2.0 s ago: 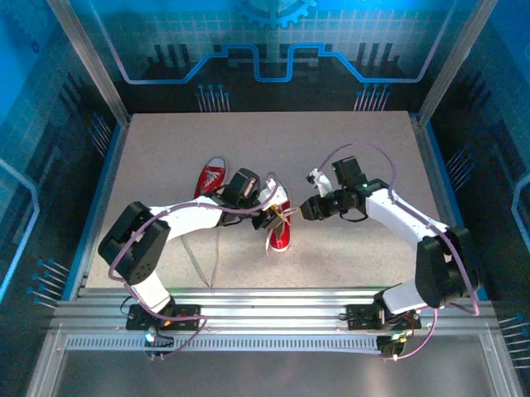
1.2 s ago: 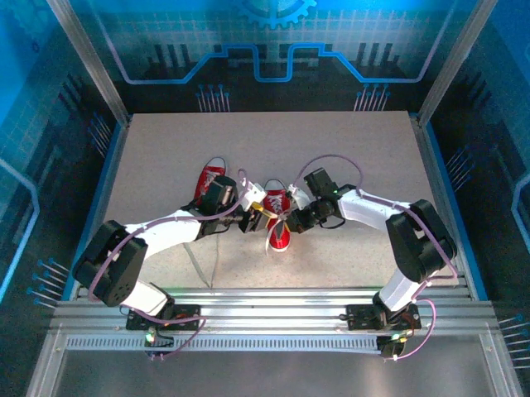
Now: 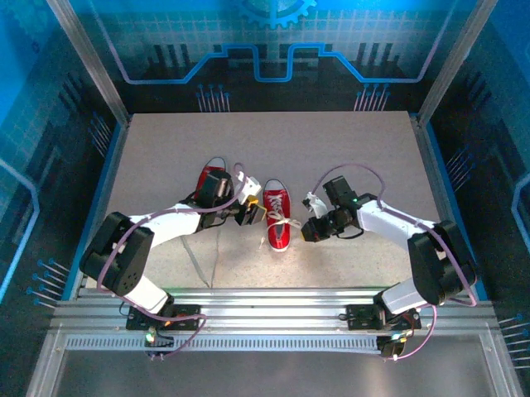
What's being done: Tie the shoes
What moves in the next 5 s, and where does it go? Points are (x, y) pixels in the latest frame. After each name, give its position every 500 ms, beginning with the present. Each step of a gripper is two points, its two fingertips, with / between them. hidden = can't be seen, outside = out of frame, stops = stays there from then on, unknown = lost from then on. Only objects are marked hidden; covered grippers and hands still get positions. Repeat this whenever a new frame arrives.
robot's left gripper: (257, 202)/(265, 211) (262, 193)/(265, 211) (266, 203)/(264, 222) (273, 211)/(271, 224) (268, 216)/(268, 216) (256, 214)/(256, 214) (251, 222)/(251, 222) (248, 212)/(249, 222) (242, 181)/(254, 207) (244, 185)/(259, 201) (265, 205)/(273, 216)
robot's right gripper: (302, 237)/(303, 237) (307, 220)/(317, 214) (299, 227)/(305, 215) (296, 224)/(297, 220) (301, 215)/(301, 214) (306, 212)/(306, 211) (310, 219)/(310, 219) (308, 216)/(316, 208) (295, 214)/(303, 209) (282, 222)/(288, 219) (285, 220)/(286, 220)

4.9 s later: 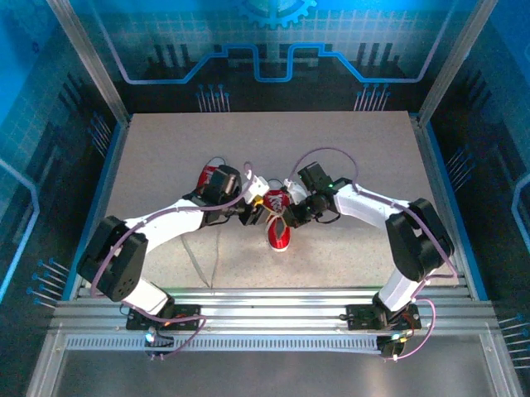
robot's left gripper: (261, 202)/(269, 212) (269, 204)/(279, 218) (271, 199)/(281, 213) (268, 200)/(279, 213) (247, 185)/(261, 199) (260, 201)/(272, 210) (265, 199)/(280, 195) (271, 206)/(281, 201) (276, 206)/(276, 206) (272, 206)/(272, 206) (266, 217)/(266, 217)
robot's right gripper: (285, 222)/(285, 222) (288, 224)/(288, 224) (290, 229)/(290, 229) (302, 238)/(302, 238) (304, 228)/(311, 226) (295, 211)/(303, 208) (301, 218)/(308, 207) (292, 215)/(295, 201) (288, 216)/(289, 208) (290, 218)/(290, 218) (293, 215)/(293, 215)

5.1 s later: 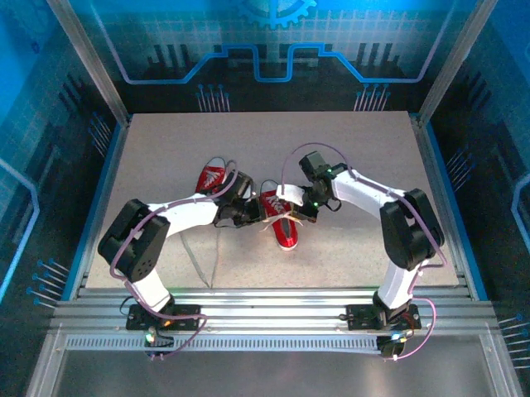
red sneaker with white laces: (279, 215) (279, 215) (279, 215) (279, 215) (279, 215) (297, 209) (302, 210) stops
red sneaker with white laces: (208, 189) (208, 189) (208, 189) (208, 189) (208, 189) (215, 197) (214, 208) (214, 207) (223, 204) (226, 209) (226, 209)
robot's left gripper: (264, 218)/(264, 218) (257, 223)/(257, 223) (231, 198)/(249, 192) (180, 188)/(203, 180) (192, 201)/(211, 195) (226, 206)/(242, 203) (216, 195)/(234, 190) (184, 215)/(198, 204) (199, 202)/(209, 194) (211, 199)/(226, 191) (185, 216)/(201, 208)
robot's right gripper: (294, 215)/(294, 215) (298, 217)/(298, 217) (305, 195)/(314, 183) (274, 206)/(283, 196) (249, 225)/(257, 215) (278, 207)/(287, 198) (273, 207)/(283, 197) (240, 209)/(249, 200) (241, 215)/(242, 214) (228, 237)/(236, 229) (232, 256)/(234, 240)

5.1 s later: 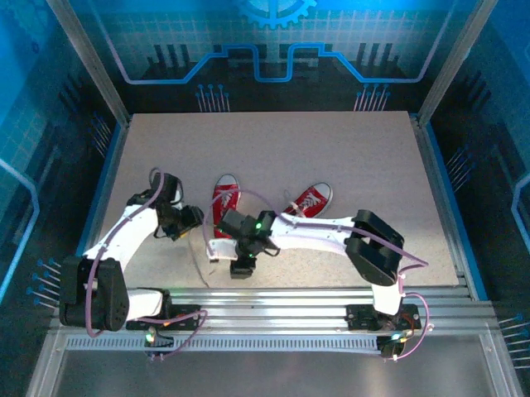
robot's left gripper: (187, 231)/(202, 223) (183, 246)/(197, 237) (184, 251)/(195, 244) (196, 265)/(202, 261) (206, 213)/(207, 213) (271, 196)/(272, 196) (303, 176)/(303, 176) (295, 170)/(295, 170) (263, 175)/(279, 177) (217, 165)/(237, 166) (235, 153)/(235, 153)
robot's right gripper: (235, 272)/(234, 255) (223, 277)/(219, 261) (230, 266)/(230, 266) (244, 229)/(244, 229) (256, 191)/(256, 190) (245, 120)/(245, 120) (242, 115)/(242, 115) (243, 120)/(244, 120) (234, 123)/(234, 123) (227, 133)/(227, 133) (224, 135)/(227, 134)

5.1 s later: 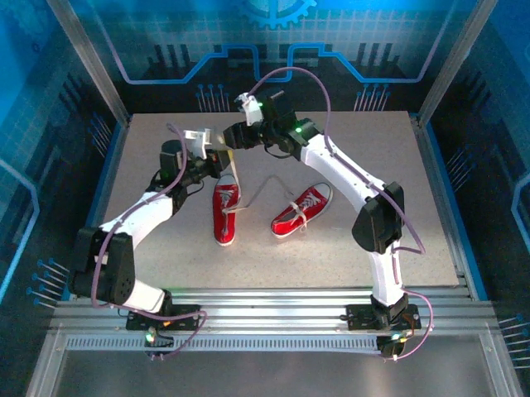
robot's left gripper: (230, 152)/(231, 152) (217, 164)/(217, 164) (218, 185)/(218, 185) (240, 210)/(240, 210) (233, 205)/(233, 205) (204, 201)/(204, 201) (198, 184)/(198, 184) (218, 180)/(218, 180) (228, 178)/(228, 178) (222, 173)/(230, 180) (215, 175)/(225, 190)
robot's right gripper: (225, 137)/(235, 134) (248, 169)/(262, 171) (258, 181)/(273, 184) (268, 184)/(268, 184) (254, 178)/(254, 178) (219, 181)/(219, 181) (217, 196)/(217, 196) (231, 200)/(231, 200) (231, 198)/(231, 198) (231, 195)/(231, 195) (233, 195)/(233, 195)

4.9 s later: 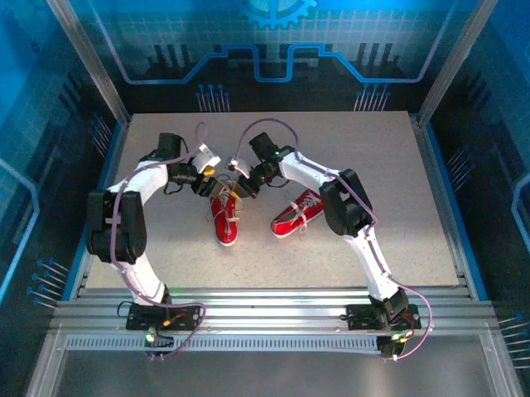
robot's left gripper: (214, 173)/(224, 187) (217, 170)/(225, 186) (218, 171)/(225, 190) (220, 167)/(227, 186) (221, 168)/(228, 187) (232, 187)/(232, 190) (229, 193)/(229, 193) (223, 203)/(223, 203) stops
robot's right gripper: (233, 195)/(233, 194) (234, 195)/(234, 195) (237, 198)/(237, 198) (240, 198)/(240, 198) (241, 198)/(241, 198) (238, 191)/(238, 191) (236, 184)/(236, 184) (236, 194)/(237, 190) (246, 199)/(247, 191) (236, 196)/(237, 187) (241, 206)/(243, 198)

